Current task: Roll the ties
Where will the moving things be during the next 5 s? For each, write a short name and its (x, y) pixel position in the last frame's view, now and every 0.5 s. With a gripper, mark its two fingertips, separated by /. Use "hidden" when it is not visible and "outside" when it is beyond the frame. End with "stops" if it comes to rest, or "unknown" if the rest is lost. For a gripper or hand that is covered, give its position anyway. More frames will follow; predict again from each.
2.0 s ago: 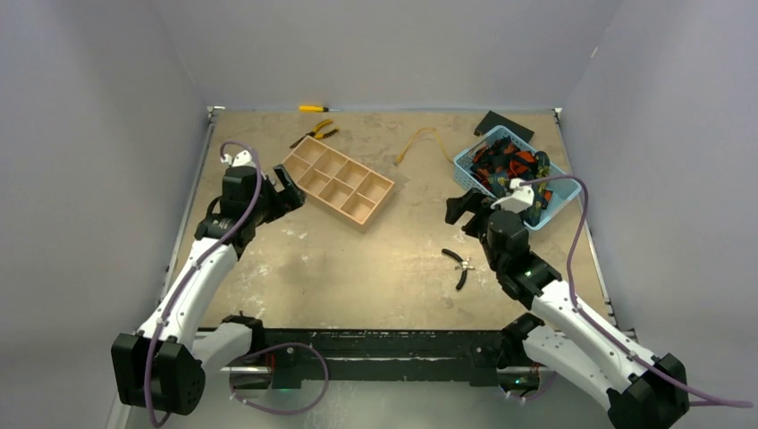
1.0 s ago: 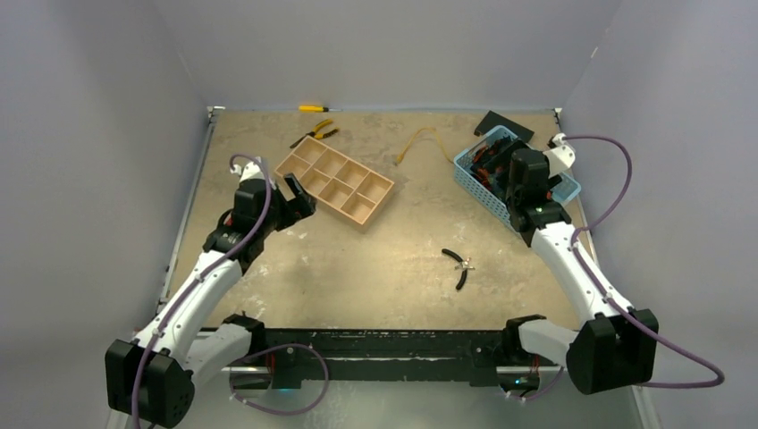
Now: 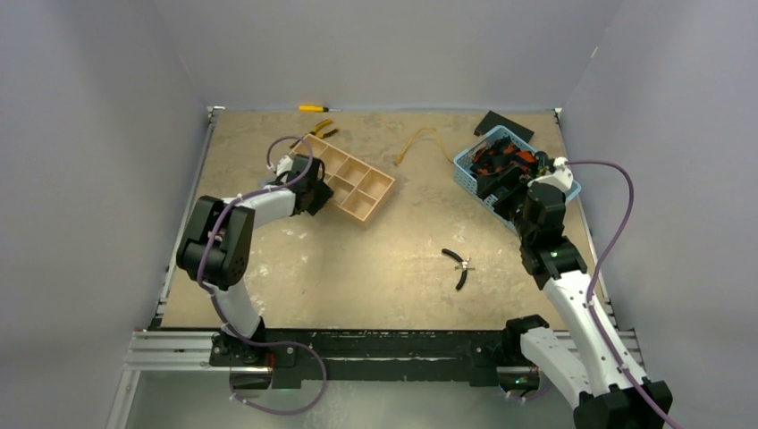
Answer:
wooden compartment tray: (339, 177) (336, 162) (319, 159) (301, 158) (278, 155) (275, 155) (274, 155) (269, 160) (264, 167) stops
red-handled adjustable wrench: (236, 219) (236, 219) (236, 219) (236, 219) (236, 219) (235, 221) (234, 224) (231, 229) (228, 234) (226, 238) hidden
robot's left gripper: (321, 203)/(329, 195) (328, 188)/(329, 186) (303, 186)/(304, 184) (302, 186)/(302, 184) (278, 188)/(281, 167) (272, 178)/(284, 151) (273, 156)/(299, 140) (321, 161)/(346, 161) (319, 178)/(323, 179) (315, 184)/(318, 184) (318, 176)/(328, 177)
robot's right gripper: (480, 177)/(504, 194) (480, 176)/(504, 193) (474, 178)/(499, 194) (467, 182)/(492, 197) (468, 181)/(493, 196) (474, 172)/(500, 188) (472, 162)/(500, 179) (475, 173)/(503, 188) stops

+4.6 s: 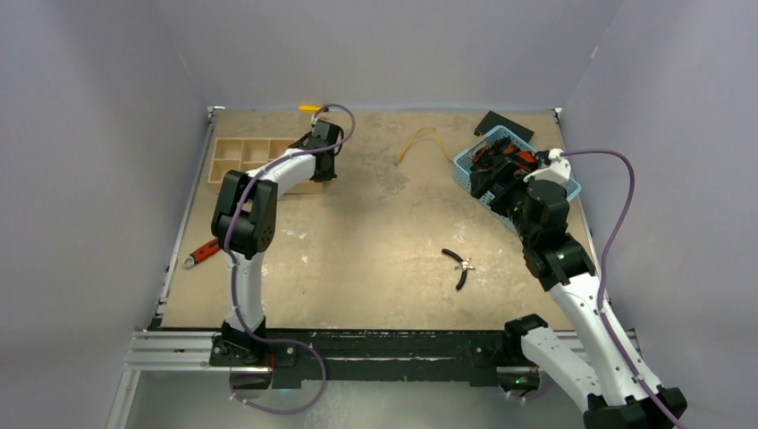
blue tie with yellow flowers: (521, 178) (521, 178) (521, 178) (521, 178) (521, 178) (518, 177) (513, 165) (493, 90) (444, 148) (404, 217) (402, 221)
robot's left gripper: (321, 178)/(323, 178) (319, 182)/(323, 182) (305, 183)/(334, 182) (290, 186)/(321, 177) (290, 202)/(318, 191) (292, 206)/(319, 196) (296, 209)/(323, 200) (295, 201)/(321, 192) (260, 171)/(291, 158) (266, 199)/(299, 190) (295, 200)/(324, 200)
robot's right gripper: (474, 174)/(501, 188) (474, 170)/(503, 185) (475, 167)/(503, 182) (488, 158)/(517, 178) (490, 175)/(518, 194) (498, 184)/(513, 193) (502, 182)/(515, 189) (504, 82)/(504, 82) (489, 61)/(489, 61) (389, 190)/(389, 190) (395, 195)/(395, 195)

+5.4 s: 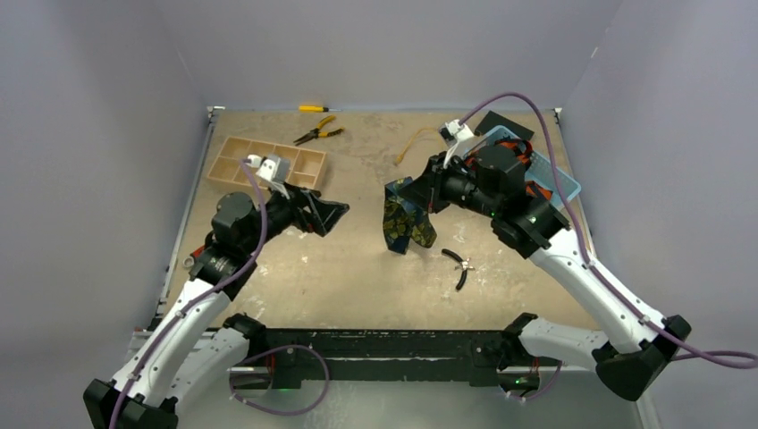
blue tie with yellow flowers: (405, 218) (402, 235) (397, 229) (391, 223) (376, 183) (390, 150) (395, 134) (391, 141) (389, 151) (362, 194) (367, 228)
robot's left gripper: (322, 192)/(347, 205) (378, 199)/(397, 236) (384, 188)/(399, 210) (392, 191)/(393, 192) (359, 123)/(361, 124) (372, 79)/(374, 79) (380, 75)/(382, 75) (365, 103)/(367, 104) (356, 182)/(358, 182) (386, 215)/(387, 215) (378, 209)/(379, 209)
robot's right gripper: (400, 190)/(401, 189) (399, 207)/(400, 206) (399, 204)/(400, 203) (394, 206)/(407, 196) (427, 214)/(445, 200) (403, 233)/(415, 224) (405, 206)/(420, 198) (430, 175)/(431, 175) (425, 66)/(425, 66) (299, 126)/(299, 126) (314, 124)/(348, 118)

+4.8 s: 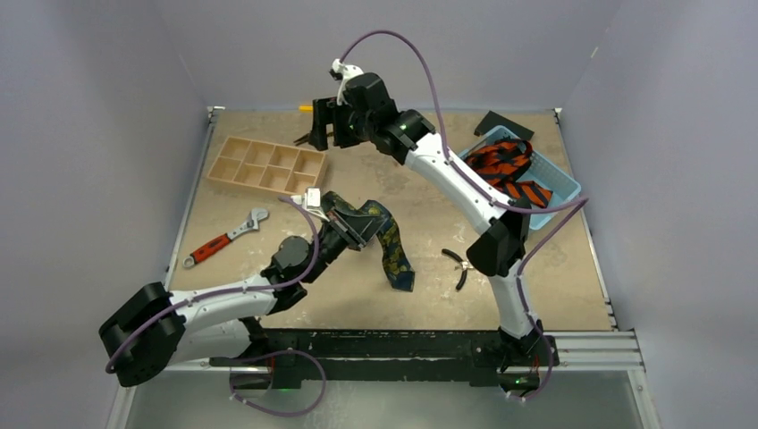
blue tie with yellow flowers: (375, 235) (350, 213) (361, 210) (354, 242) (359, 253) (370, 264) (381, 265) (377, 263) (382, 258) (387, 249) (386, 248)
black-handled cutters: (459, 267) (459, 267) (459, 267) (459, 267) hidden (459, 267) (463, 267) hidden hidden (473, 250) (475, 250)
robot's left gripper: (386, 214)/(387, 214) (355, 185)/(356, 185) (368, 175)/(369, 175) (358, 207)/(359, 207) (343, 223)/(344, 223) (349, 241)/(350, 241) (366, 248)/(381, 246) (351, 246)/(379, 245) (346, 254)/(375, 254) (335, 262)/(366, 263) (302, 254)/(333, 247)
robot's right gripper: (310, 140)/(337, 134) (407, 120)/(440, 111) (416, 222)/(442, 222) (415, 255)/(437, 261) (398, 262)/(418, 263) (411, 264)/(428, 267) (430, 224)/(451, 231) (406, 277)/(427, 278) (416, 266)/(434, 274) (445, 226)/(462, 239) (450, 206)/(471, 217)

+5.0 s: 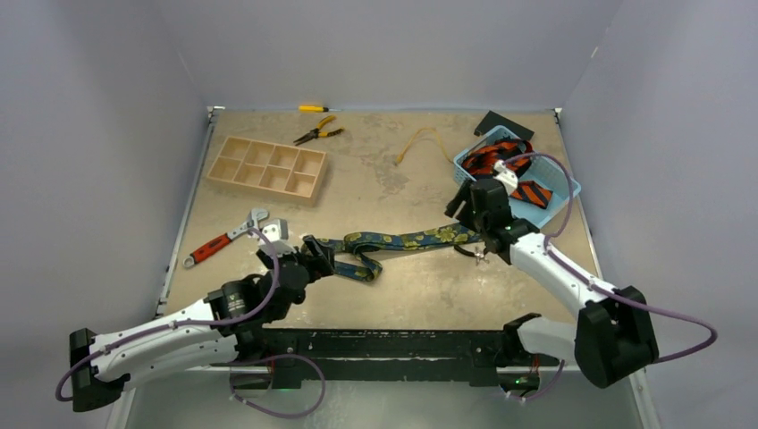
robot's left gripper: (301, 254)/(333, 247) (289, 252)/(321, 239) (301, 255)/(332, 245) (299, 249)/(321, 245) (281, 246)/(310, 233) (291, 244)/(316, 232) (283, 248)/(307, 234) (279, 244)/(303, 231) (291, 238)/(312, 234) (302, 237)/(317, 237) (309, 235)/(318, 233)
robot's right gripper: (449, 206)/(470, 216) (420, 228)/(436, 232) (449, 221)/(462, 231) (457, 231)/(472, 241) (434, 227)/(454, 233) (423, 236)/(442, 242) (451, 234)/(470, 246) (424, 214)/(444, 218) (414, 214)/(434, 215) (416, 210)/(437, 211) (410, 228)/(430, 228)

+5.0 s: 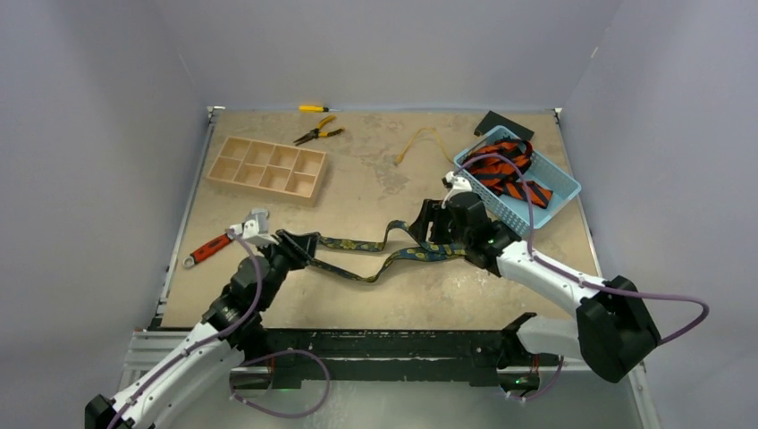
blue tie with yellow flowers: (391, 250) (391, 250) (390, 250) (389, 249) (388, 248) (389, 246) (391, 243) (402, 243) (404, 246) (414, 254) (412, 263)
robot's left gripper: (309, 235)/(317, 233) (323, 270)/(332, 264) (326, 278)/(335, 271) (325, 272)/(330, 269) (327, 266)/(330, 264) (328, 264)/(331, 261) (331, 259)/(333, 257) (341, 249)/(343, 248) (331, 232)/(344, 229) (302, 226)/(316, 221) (282, 239)/(301, 231)
robot's right gripper: (410, 228)/(430, 228) (379, 230)/(403, 224) (356, 227)/(379, 219) (358, 240)/(378, 230) (351, 259)/(368, 243) (356, 244)/(362, 239) (365, 236)/(365, 236) (360, 225)/(360, 225) (358, 248)/(358, 248) (348, 266)/(348, 266) (355, 282)/(376, 270)

